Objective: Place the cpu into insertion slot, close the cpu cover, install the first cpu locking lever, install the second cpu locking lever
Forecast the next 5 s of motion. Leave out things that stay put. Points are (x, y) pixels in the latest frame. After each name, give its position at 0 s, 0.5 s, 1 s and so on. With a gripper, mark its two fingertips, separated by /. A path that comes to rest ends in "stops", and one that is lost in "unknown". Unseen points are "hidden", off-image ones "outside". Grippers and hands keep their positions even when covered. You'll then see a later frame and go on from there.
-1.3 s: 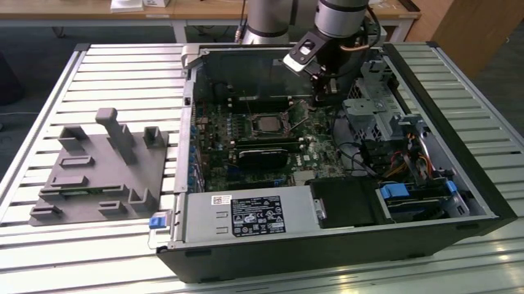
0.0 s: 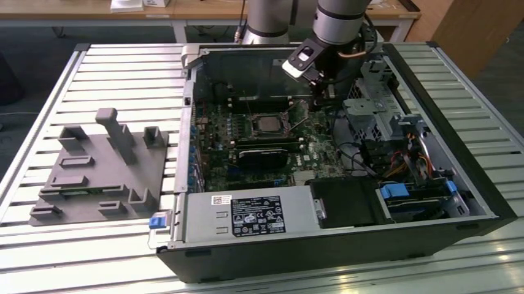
metal cpu socket cover: (298, 115) (296, 115) (293, 114) (291, 113) (289, 113) (285, 115) (280, 117) (276, 120) (271, 122) stops
gripper: (313, 114)/(313, 114) (310, 114)/(310, 114) (307, 114)/(307, 114) (304, 114)/(304, 114) (300, 115)/(300, 114) (297, 115)/(297, 115) (294, 115)/(294, 115) (292, 115)/(292, 115) (291, 115)/(291, 115) (289, 116)/(289, 116) (286, 117)/(286, 117)

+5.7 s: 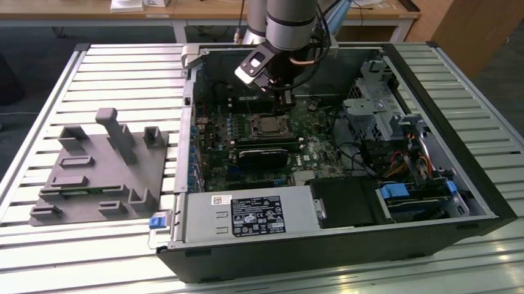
gripper: (278, 119)/(278, 119) (276, 121)/(276, 121) (271, 122)/(271, 121) (269, 123)/(268, 123) (267, 125)/(267, 124) (264, 125)/(264, 125) stops

